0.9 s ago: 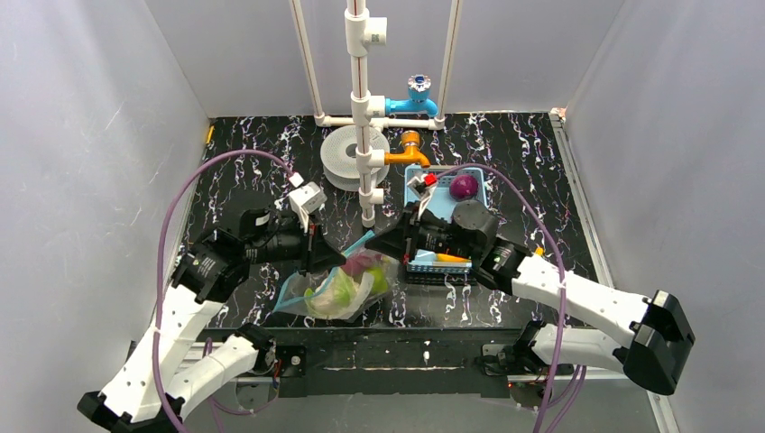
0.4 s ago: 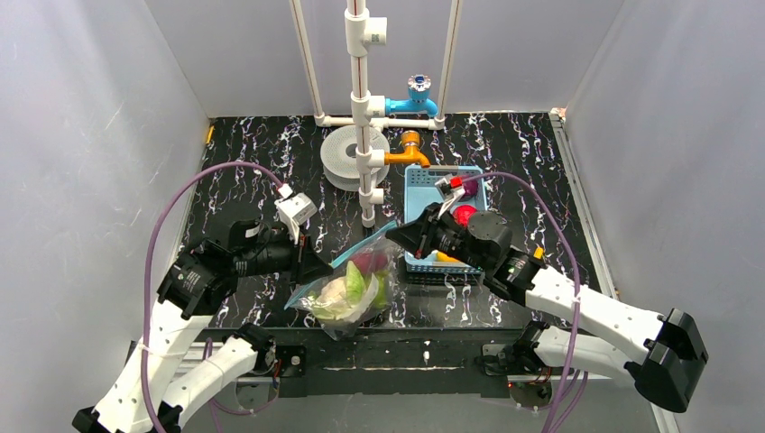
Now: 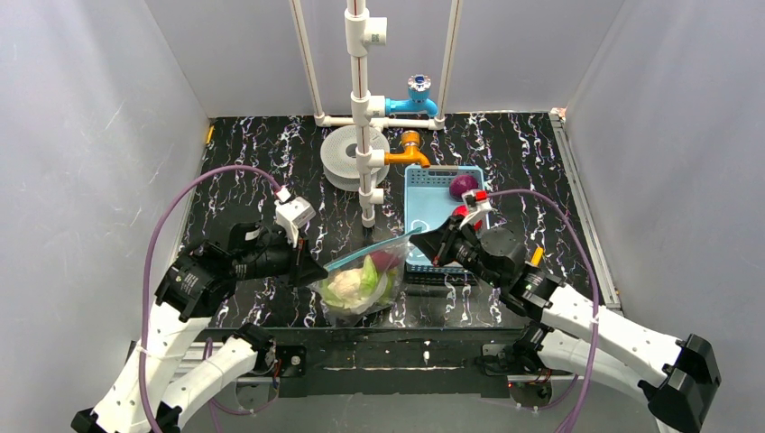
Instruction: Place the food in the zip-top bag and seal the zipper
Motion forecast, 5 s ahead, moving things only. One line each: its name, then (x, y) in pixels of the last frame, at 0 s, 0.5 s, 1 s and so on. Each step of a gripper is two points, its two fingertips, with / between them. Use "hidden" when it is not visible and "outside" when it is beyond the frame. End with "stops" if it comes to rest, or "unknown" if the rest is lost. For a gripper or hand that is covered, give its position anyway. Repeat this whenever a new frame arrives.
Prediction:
clear zip-top bag of vegetables: (361, 279) (364, 279) (348, 281) (336, 280) (326, 269) (272, 236) (261, 223) stops
robot's left gripper: (325, 272)/(325, 272) (316, 270)/(317, 270) (299, 266)/(300, 267) (258, 258)/(282, 264) (226, 246)/(254, 253) (181, 263)/(213, 274) (182, 267)/(212, 278) (204, 255)/(233, 266) (222, 251)/(251, 262) (205, 235)/(249, 247) (163, 224)/(215, 233)
robot's right gripper: (413, 235)/(413, 235) (423, 240)/(423, 240) (396, 250)/(396, 250) (373, 238)/(373, 238) (333, 229)/(333, 229) (266, 197)/(266, 197) (254, 172)/(272, 160) (252, 182)/(280, 160) (288, 228)/(318, 198) (417, 225)/(455, 205) (525, 209)/(567, 204)

